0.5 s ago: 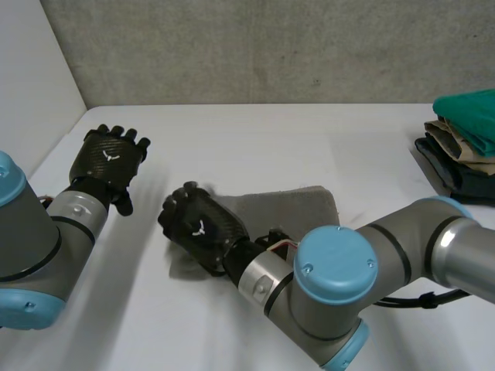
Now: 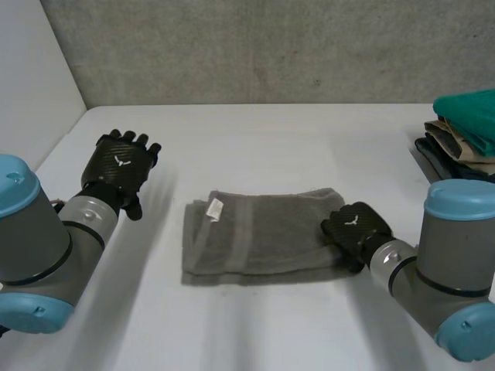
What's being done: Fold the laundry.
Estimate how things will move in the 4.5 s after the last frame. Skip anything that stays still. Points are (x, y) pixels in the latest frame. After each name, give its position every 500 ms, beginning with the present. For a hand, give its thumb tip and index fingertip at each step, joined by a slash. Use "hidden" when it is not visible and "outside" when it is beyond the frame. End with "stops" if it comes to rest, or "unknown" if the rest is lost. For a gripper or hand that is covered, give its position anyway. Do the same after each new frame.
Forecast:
gray towel: (265, 237) (253, 238) (242, 240) (238, 239) (235, 239) (235, 238) (241, 235) (273, 218) (286, 210) (285, 209)
left robot hand: (135, 217)/(156, 147) (174, 231)/(190, 161) (213, 245)/(224, 175) (233, 235)/(271, 163) (250, 227)/(307, 152) (250, 226)/(304, 146) (246, 222)/(299, 142) (225, 210)/(275, 131) (217, 211)/(266, 134) (217, 216)/(266, 140)
right robot hand: (353, 269)/(325, 230) (313, 258)/(288, 207) (273, 247)/(252, 184) (266, 271)/(237, 209) (259, 288)/(224, 229) (258, 280)/(223, 224) (265, 274)/(233, 217) (296, 235)/(270, 187) (324, 236)/(295, 187) (331, 247)/(299, 196)

